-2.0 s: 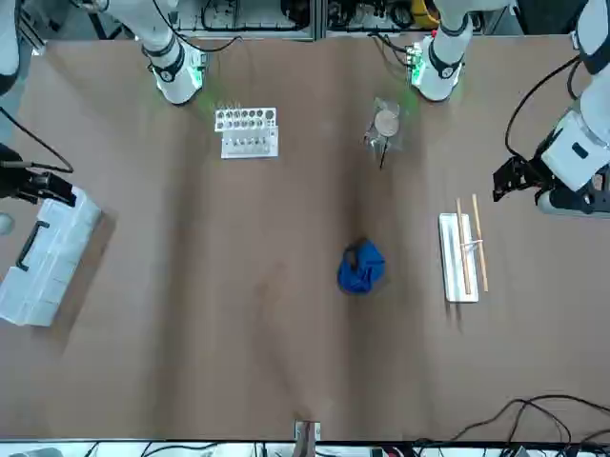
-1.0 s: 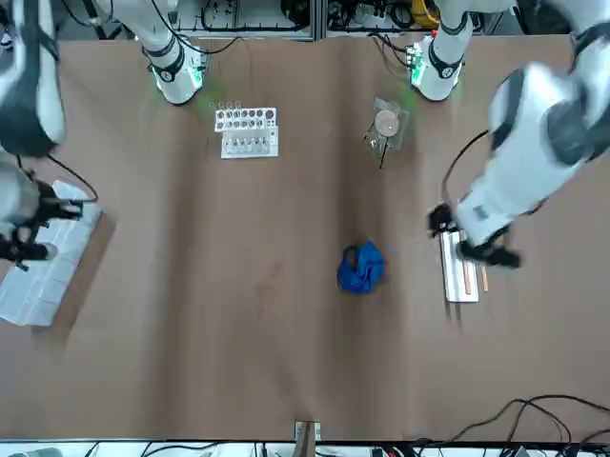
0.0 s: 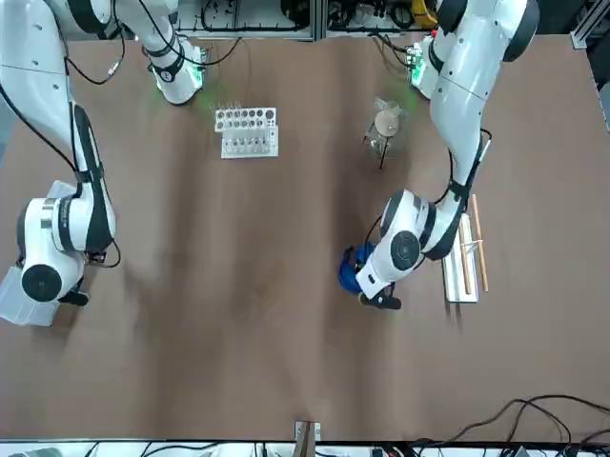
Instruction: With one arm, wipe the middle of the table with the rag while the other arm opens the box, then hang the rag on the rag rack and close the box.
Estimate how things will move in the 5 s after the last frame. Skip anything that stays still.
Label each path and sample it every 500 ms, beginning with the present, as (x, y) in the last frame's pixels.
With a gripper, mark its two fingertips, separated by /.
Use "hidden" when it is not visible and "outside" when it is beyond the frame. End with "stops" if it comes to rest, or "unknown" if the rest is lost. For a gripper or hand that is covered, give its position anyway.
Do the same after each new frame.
blue rag: (360, 268) (325, 265) (290, 262) (270, 268) (271, 279) (274, 281) (272, 280) (271, 279) (312, 279) (354, 279) (418, 264)
clear plastic box with black handle: (49, 254) (49, 254) (49, 254) (49, 254) (49, 254) (48, 254) (46, 252) (44, 250) (41, 248) stops
left gripper: (63, 264)/(51, 276) (59, 260)/(47, 273) (54, 256)/(43, 269) (52, 253)/(41, 267) (52, 253)/(40, 267) (44, 252)/(33, 266) (29, 250)/(19, 265) (13, 248)/(4, 265) outside outside (51, 218)/(19, 218)
right gripper: (355, 265)/(364, 274) (320, 261)/(330, 269) (285, 258)/(297, 264) (266, 260)/(276, 267) (267, 270)/(276, 278) (270, 273)/(278, 282) (267, 271)/(276, 279) (265, 268)/(274, 276) (305, 271)/(315, 278) (346, 273)/(355, 280) (415, 257)/(422, 264)

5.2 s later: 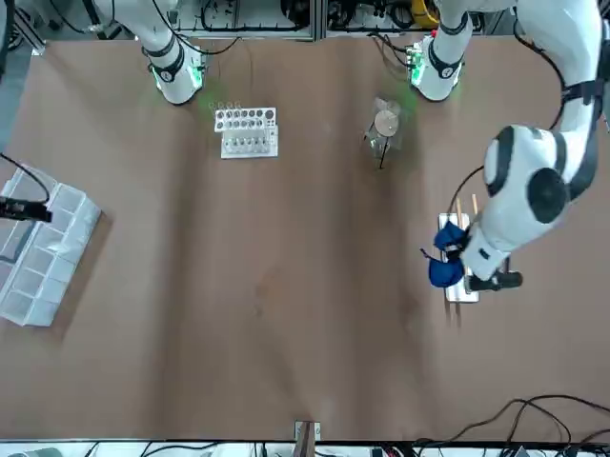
blue rag: (446, 256) (467, 257) (476, 256) stops
left gripper: (51, 218)/(19, 218) (74, 201)/(35, 203) (83, 192)/(41, 194) (74, 193)/(31, 194) (68, 196)/(26, 197) (69, 197)/(27, 197) (71, 198)/(28, 198) (68, 198)/(32, 199) (36, 194)/(12, 194) outside outside
right gripper: (446, 249)/(451, 256) (469, 250)/(472, 258) (480, 250)/(482, 258) (481, 250)/(482, 258) (475, 251)/(477, 258) (471, 251)/(473, 258) (467, 252)/(469, 259) (463, 253)/(466, 260) (462, 256)/(464, 263) (459, 261)/(463, 271) (472, 272)/(476, 286)

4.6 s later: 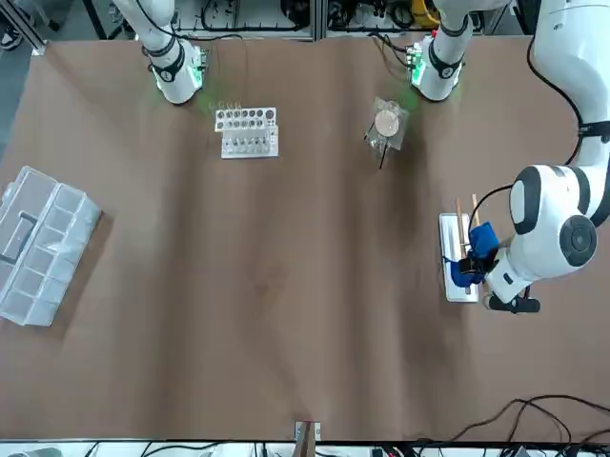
clear plastic box with black handle: (38, 246) (38, 246) (38, 246) (38, 246) (38, 245) (38, 244) (43, 248) (49, 253) stops
left gripper: outside outside outside (15, 178)/(4, 181) (15, 175)/(4, 182) (14, 169)/(3, 183) (33, 187)/(13, 201) (50, 210)/(21, 220) (24, 208)/(2, 213) (18, 202)/(1, 206) (28, 211)/(4, 217)
right gripper: (458, 262)/(462, 272) (476, 274)/(479, 289) (532, 226)/(579, 227) (520, 216)/(564, 218) stops

